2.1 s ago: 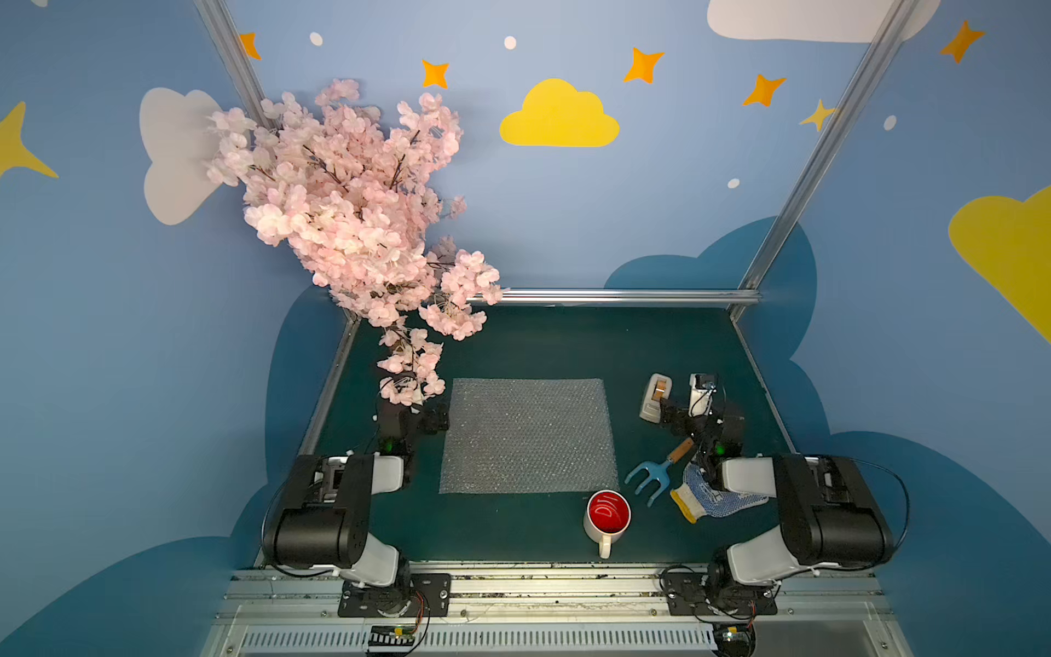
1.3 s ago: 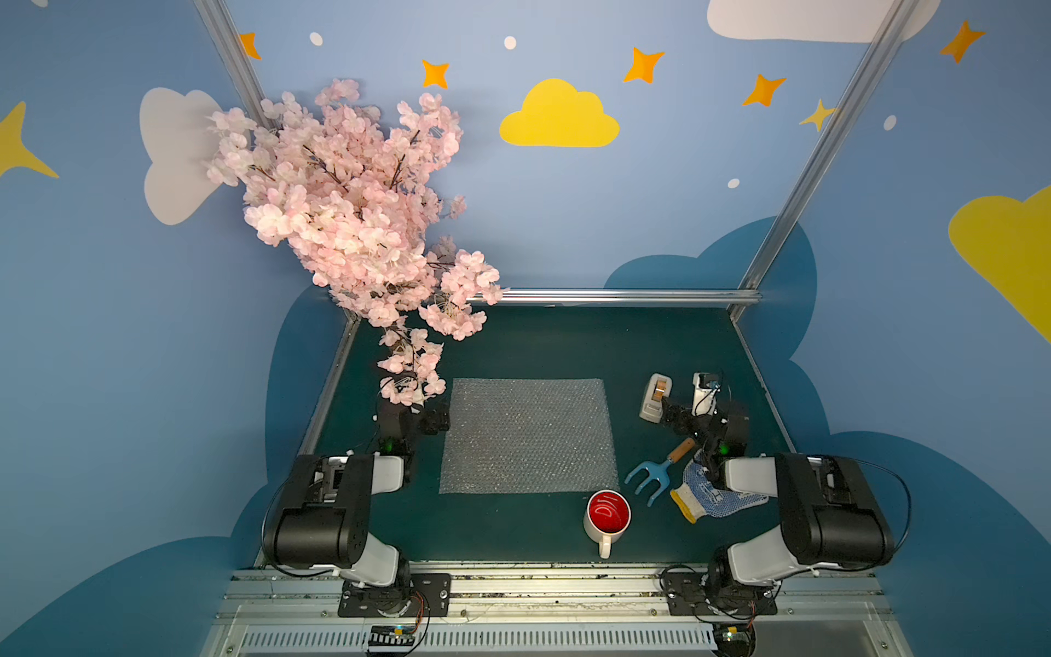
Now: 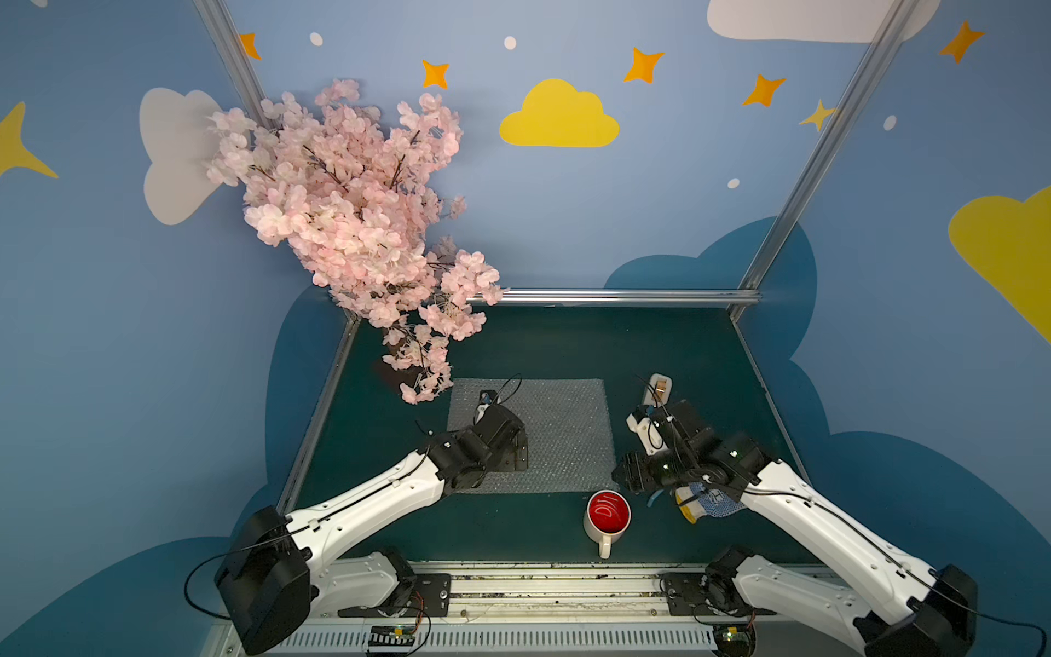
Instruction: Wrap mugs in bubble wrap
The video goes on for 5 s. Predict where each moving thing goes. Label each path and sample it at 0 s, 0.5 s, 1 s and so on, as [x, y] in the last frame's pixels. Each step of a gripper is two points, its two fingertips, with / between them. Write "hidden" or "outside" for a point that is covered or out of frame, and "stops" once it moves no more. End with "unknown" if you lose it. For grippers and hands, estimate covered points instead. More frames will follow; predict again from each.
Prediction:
white mug with red interior: [608, 519] [608, 519] [605, 516] [590, 478] [554, 430] [531, 418] stops
left gripper: [527, 440]/[527, 468] [530, 437]/[530, 466] [522, 438]/[522, 468] [500, 438]/[502, 467] [476, 439]/[481, 466] [466, 439]/[472, 464] [465, 439]/[471, 463] [466, 437]/[473, 462] [481, 426]/[486, 452] [508, 407]/[511, 434] [519, 401]/[523, 425]
right gripper: [621, 460]/[616, 483] [616, 498]/[629, 516] [612, 503]/[626, 518] [598, 467]/[608, 479] [561, 419]/[568, 427] [538, 405]/[545, 411] [534, 412]/[540, 417] [527, 409]/[542, 410] [543, 394]/[557, 399] [591, 370]/[593, 387] [604, 371]/[617, 380]

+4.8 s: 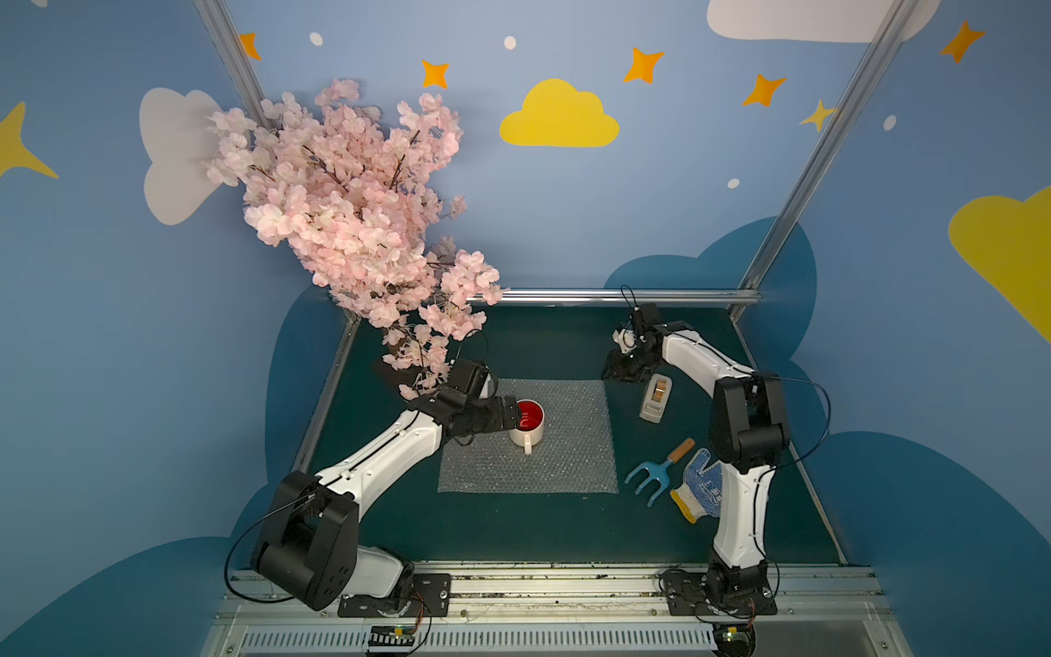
white mug with red interior: [525, 424] [525, 424] [525, 424] [525, 424] [532, 420] [551, 412] stops
bubble wrap sheet: [529, 437] [529, 437] [529, 437] [529, 437] [533, 435] [548, 427] [540, 430] stops
left gripper: [519, 401]/[522, 425] [520, 401]/[524, 425] [521, 405]/[524, 424] [521, 412]/[521, 422] [526, 411]/[526, 420] [539, 402]/[539, 410] [540, 388]/[540, 400] [542, 383]/[542, 398] [545, 384]/[542, 399] [547, 387]/[542, 401] [547, 393]/[542, 404]
right gripper: [606, 368]/[617, 379] [599, 377]/[617, 382] [595, 382]/[611, 385] [593, 387]/[601, 390] [595, 384]/[602, 387] [599, 368]/[604, 373] [570, 376]/[574, 381] [554, 393]/[558, 398] [550, 399]/[556, 403] [551, 400]/[558, 405] [562, 395]/[571, 405]

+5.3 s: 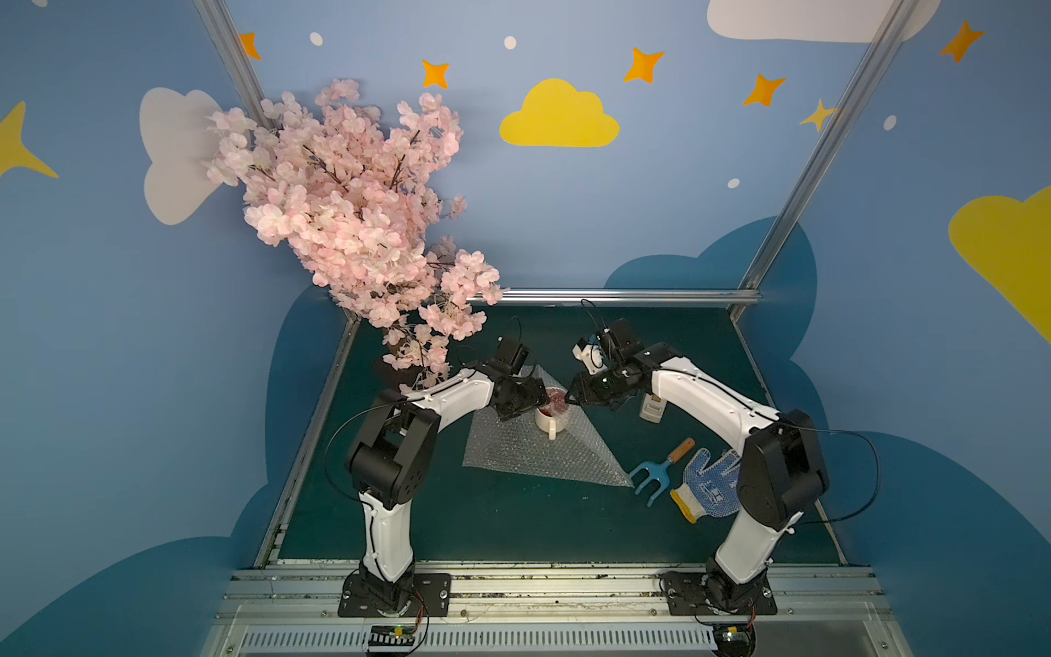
bubble wrap sheet: [535, 430] [535, 430] [535, 430] [535, 430] [534, 429] [527, 424] [522, 421] stops
right gripper: [568, 393]/[578, 404] [603, 448]/[612, 468] [615, 476]/[623, 496] [618, 480]/[623, 494] [614, 471]/[617, 480] [596, 433]/[598, 441] [580, 411]/[582, 417] [566, 402]/[568, 409] [552, 394]/[555, 401] stops

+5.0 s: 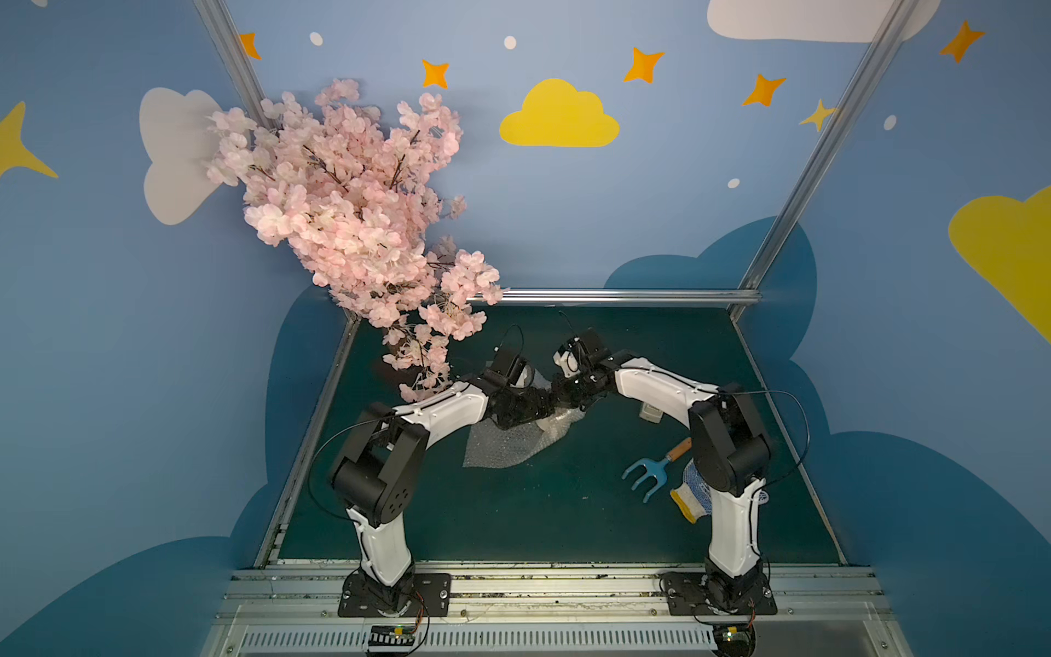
left gripper: [553, 401]/[550, 414] [555, 406]/[552, 414] [551, 405]/[548, 414] [546, 404]/[544, 414] [519, 415]/[507, 434] [493, 446]/[460, 463] [480, 462]/[457, 471] [490, 459]/[479, 465] [509, 447]/[505, 452] [527, 424]/[524, 429] [540, 410]/[538, 416]
right gripper: [552, 396]/[557, 402] [552, 394]/[560, 402] [553, 396]/[564, 406] [555, 399]/[567, 410] [555, 405]/[564, 412] [555, 406]/[563, 412] [555, 406]/[563, 412] [553, 407]/[562, 414] [551, 410]/[559, 417] [547, 415]/[555, 422] [544, 416]/[554, 425]

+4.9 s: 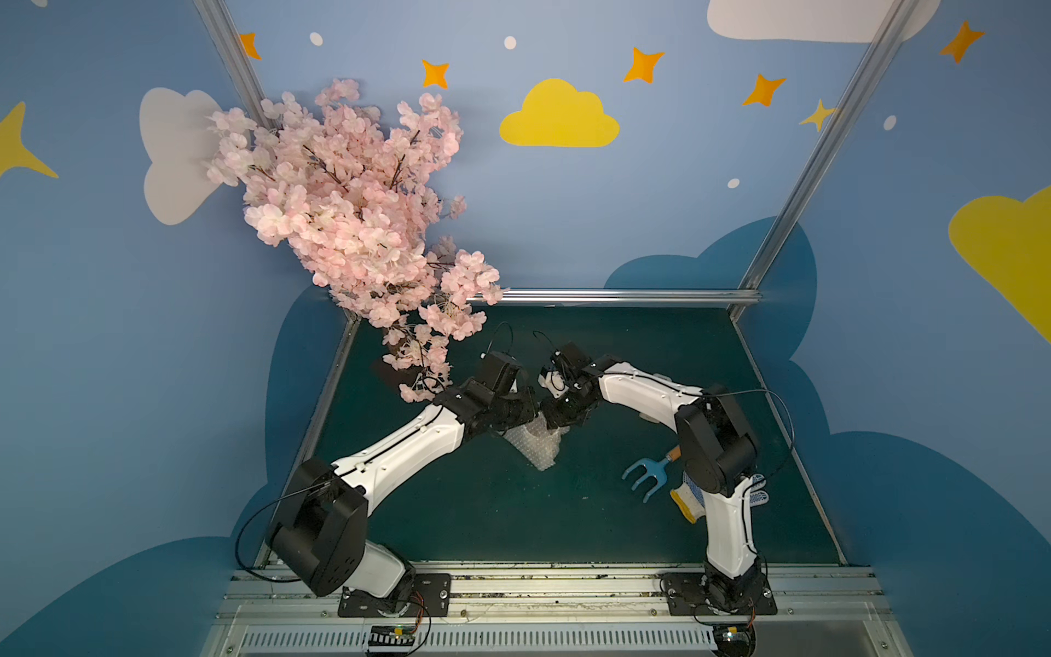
left gripper: [540, 409]/[539, 416] [540, 414]/[537, 420] [541, 417]/[538, 423] [547, 417]/[543, 422] [548, 417]/[543, 423] [547, 417]/[540, 424] [540, 409]/[527, 424] [536, 407]/[513, 422] stops

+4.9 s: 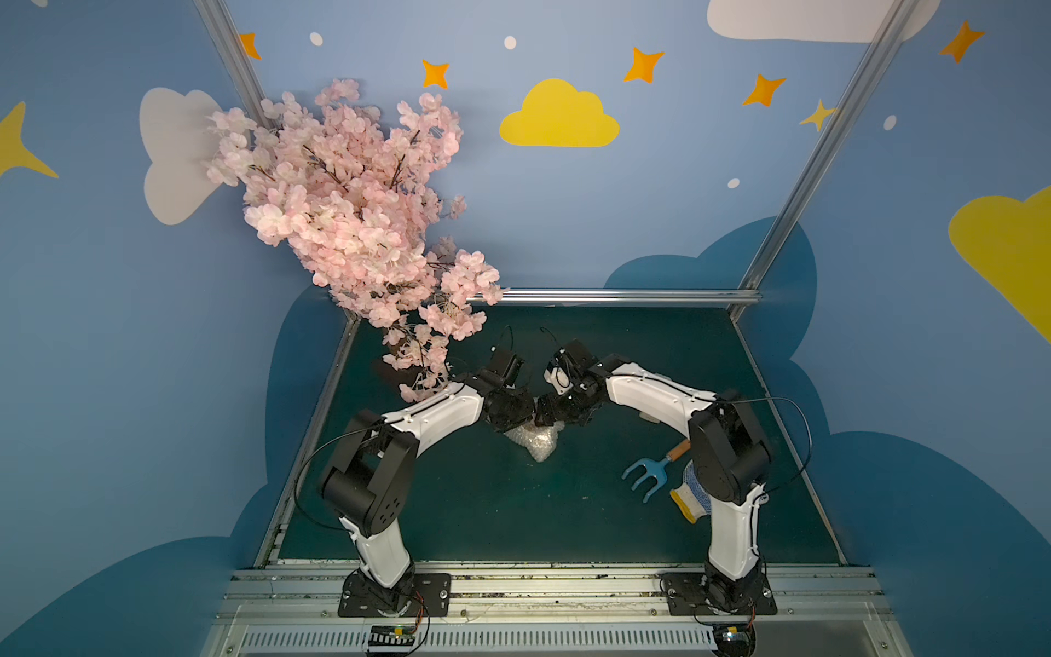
white mug with red interior: [537, 425] [537, 425] [542, 428] [553, 440] [567, 458] [567, 458] [567, 458] [565, 458] [561, 456] [550, 443] [549, 443]
bubble wrap sheet: [525, 422] [525, 422] [527, 423] [534, 433] [547, 450] stops
left gripper: [534, 414]/[517, 425] [532, 412]/[521, 424] [491, 426]/[476, 449] [482, 423]/[463, 446] [496, 411]/[476, 433] [498, 407]/[478, 425] [493, 412]/[480, 425] [494, 416]/[490, 421] [508, 405]/[505, 411] [538, 412]/[536, 419] [553, 434]/[550, 440]
right gripper: [537, 416]/[547, 424] [537, 420]/[547, 427] [542, 424]/[552, 429] [553, 437]/[562, 442] [565, 455]/[575, 460] [565, 455]/[575, 460] [565, 455]/[575, 460] [564, 454]/[574, 459] [559, 451]/[569, 456] [551, 438]/[561, 443] [558, 434]/[571, 442]

